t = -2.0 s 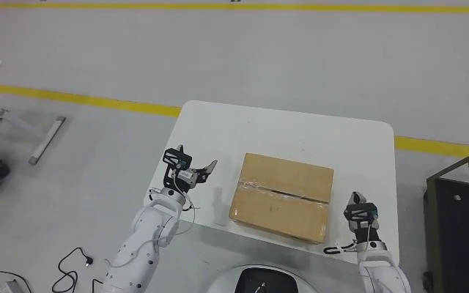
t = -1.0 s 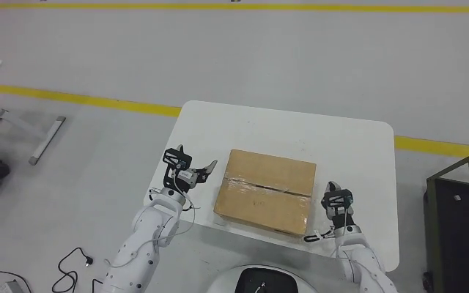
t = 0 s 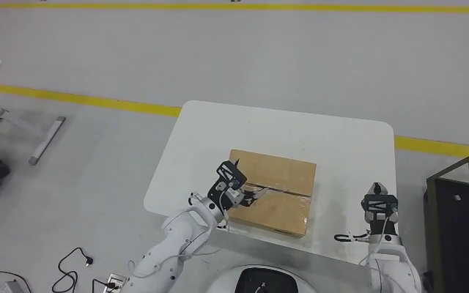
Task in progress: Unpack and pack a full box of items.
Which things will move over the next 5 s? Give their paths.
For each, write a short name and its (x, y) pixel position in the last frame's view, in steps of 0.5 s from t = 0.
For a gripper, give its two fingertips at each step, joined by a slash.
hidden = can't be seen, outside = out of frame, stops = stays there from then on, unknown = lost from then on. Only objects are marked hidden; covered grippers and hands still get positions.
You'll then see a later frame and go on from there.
clear packing tape strip: (254, 185) (254, 185) (254, 185) (254, 185) (254, 185) (254, 185) (252, 185) (242, 181) (232, 177) (221, 174) (210, 170)
robot's left gripper: (236, 158)/(269, 192) (234, 156)/(269, 189) (269, 171)/(296, 209) (272, 168)/(294, 202) (278, 177)/(292, 201) (275, 177)/(288, 199) (277, 183)/(278, 184) (266, 173)/(266, 173) (231, 158)/(231, 158) (197, 152)/(197, 152) (176, 149)/(176, 149)
robot's right gripper: (373, 182)/(374, 182) (371, 183)/(371, 183) (372, 183)/(372, 183) (372, 184)/(372, 184) (370, 184)/(370, 184) (370, 184)/(370, 184) (370, 183)/(370, 183) (367, 183)/(368, 183) stops

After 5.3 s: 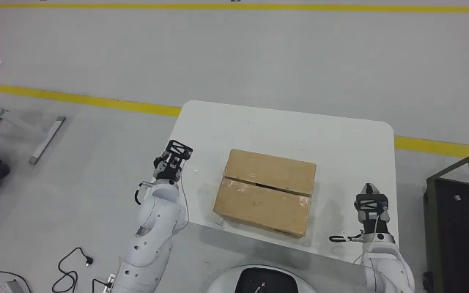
brown cardboard box: (265, 193) (265, 193) (265, 193) (266, 192) (267, 190) (268, 186) (269, 179) (270, 174) stops
clear packing tape strip: (204, 168) (207, 173) (211, 178) stops
robot's left gripper: (167, 150)/(174, 154) (137, 150)/(178, 161) (208, 157)/(237, 186) (236, 158)/(255, 191) (241, 144)/(261, 176) (250, 124)/(270, 157) (264, 100)/(282, 133) (266, 100)/(282, 133) (263, 105)/(277, 137) (262, 106)/(279, 138) (258, 106)/(281, 135)

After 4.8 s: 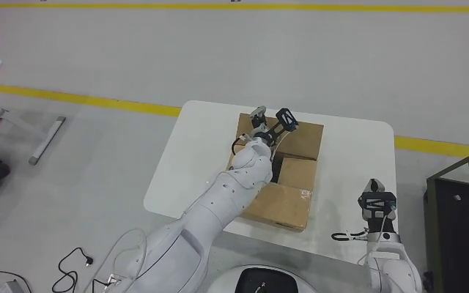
robot's left gripper: (258, 106)/(279, 135) (252, 111)/(278, 140) (224, 133)/(259, 161) (203, 142)/(242, 166) (196, 145)/(238, 166) (194, 145)/(236, 165) (163, 142)/(209, 156) stops
robot's right gripper: (369, 178)/(370, 178) (366, 178)/(366, 178) (364, 171)/(364, 171) (350, 163)/(351, 163) (324, 148)/(324, 148) (301, 130)/(301, 129) (292, 130)/(293, 130) (294, 128)/(294, 127) (301, 146)/(301, 146) (310, 160)/(311, 160) (312, 177)/(312, 177)

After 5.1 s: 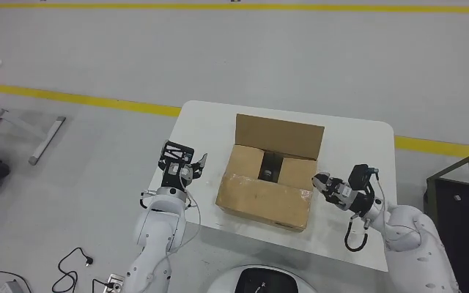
robot's right gripper: (310, 179)/(311, 177) (308, 194)/(318, 173) (307, 186)/(307, 186) (306, 192)/(313, 181) (301, 193)/(309, 183) (297, 195)/(305, 185) (296, 203)/(303, 187) (293, 222)/(300, 196) (293, 232)/(297, 202) (292, 219)/(292, 218) (289, 238)/(291, 208)

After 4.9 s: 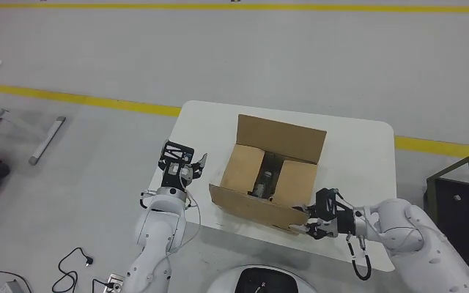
robot's left gripper: (163, 142)/(209, 156) (163, 142)/(209, 156) (163, 142)/(209, 156) (163, 142)/(209, 156) (163, 142)/(209, 156) (163, 142)/(209, 156) (163, 142)/(209, 156) (169, 141)/(211, 162) (183, 142)/(215, 175) (199, 149)/(225, 187) (198, 151)/(221, 191)
robot's right gripper: (289, 230)/(290, 211) (304, 227)/(302, 191) (313, 178)/(313, 177) (299, 184)/(299, 184) (292, 196)/(292, 196) (290, 202)/(290, 202) (284, 210)/(284, 210) (281, 214)/(281, 214) stops

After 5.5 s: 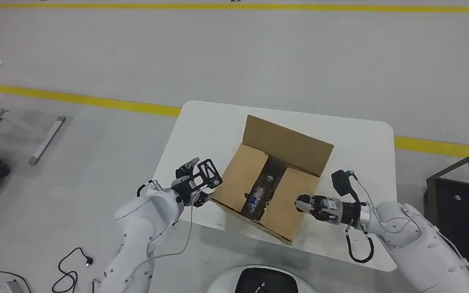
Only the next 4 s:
brown cardboard box: (270, 179) (267, 187) (265, 193) stops
robot's left gripper: (192, 157)/(214, 197) (182, 169)/(204, 208) (180, 177)/(202, 212) (182, 181)/(203, 216) (190, 180)/(212, 214) (196, 179)/(220, 215) (195, 185)/(214, 221) (198, 168)/(227, 201) (193, 157)/(229, 186)
robot's right gripper: (294, 203)/(294, 203) (303, 203)/(303, 203) (302, 201)/(302, 201) (299, 202)/(299, 202) (297, 207)/(297, 207) (300, 208)/(300, 208) (300, 209)/(300, 209) (316, 204)/(317, 203) (315, 196)/(315, 196)

